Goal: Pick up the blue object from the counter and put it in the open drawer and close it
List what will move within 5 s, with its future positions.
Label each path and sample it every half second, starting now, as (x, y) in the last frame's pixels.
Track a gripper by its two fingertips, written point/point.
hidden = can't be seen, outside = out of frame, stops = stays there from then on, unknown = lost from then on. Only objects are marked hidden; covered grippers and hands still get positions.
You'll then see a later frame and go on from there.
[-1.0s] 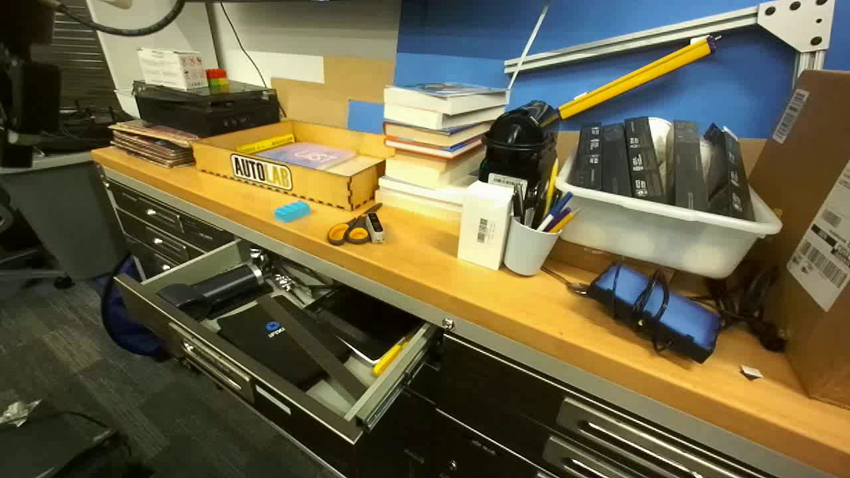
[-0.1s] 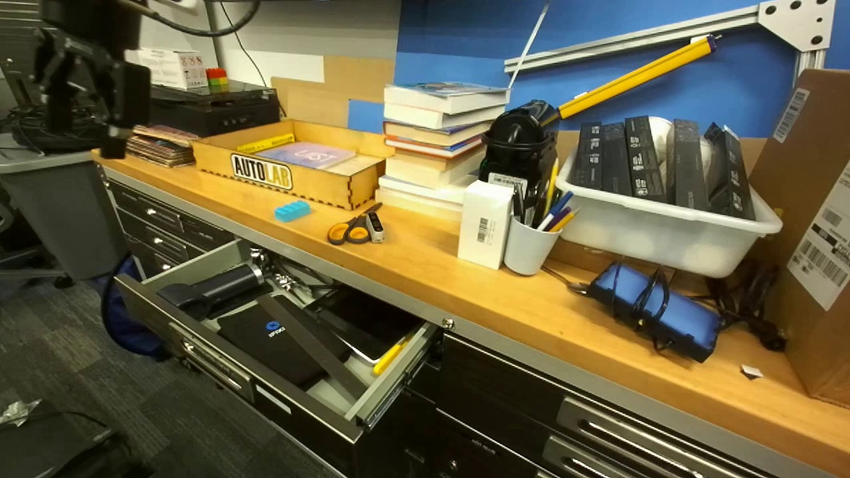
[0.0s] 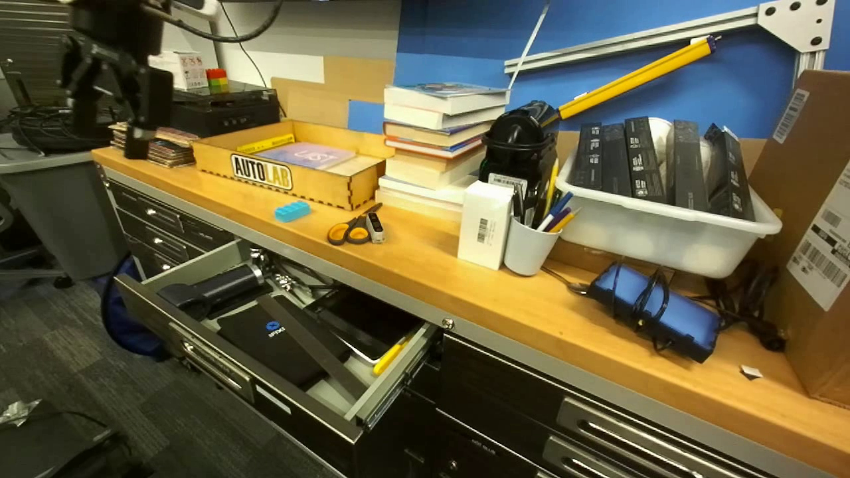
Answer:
blue toy brick: (292, 211) (292, 211) (292, 211) (292, 211) (292, 211) (280, 211) (265, 218) (245, 241) (254, 272) (282, 308) (282, 308)
gripper: (136, 158)/(87, 136) (253, 178)/(216, 162) (287, 194)/(259, 182) (297, 208)/(277, 198) (307, 213)/(292, 203) (299, 213)/(294, 209) (289, 221)/(284, 215) (265, 250)/(264, 242) (277, 282)/(280, 271) (269, 300)/(281, 274) (177, 322)/(190, 284)

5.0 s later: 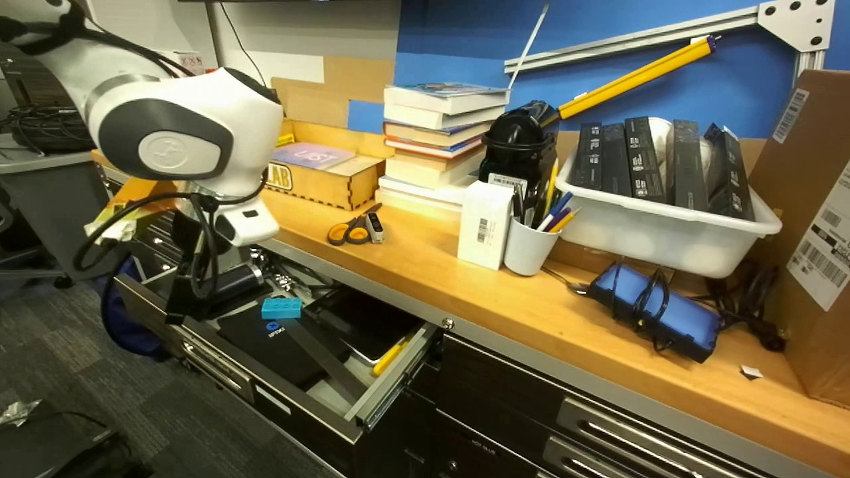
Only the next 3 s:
blue toy brick: (282, 308) (282, 308) (294, 300) (324, 280) hidden hidden hidden
black drawer with metal handle: (279, 332) (279, 332) (292, 325) (319, 314) (341, 311) (349, 309) (349, 309)
gripper: (177, 322)/(190, 284) (115, 355)/(119, 312) (158, 362)/(160, 324) (213, 338)/(220, 304) (263, 332)/(275, 303) (280, 327)/(297, 299) (282, 325)/(300, 298)

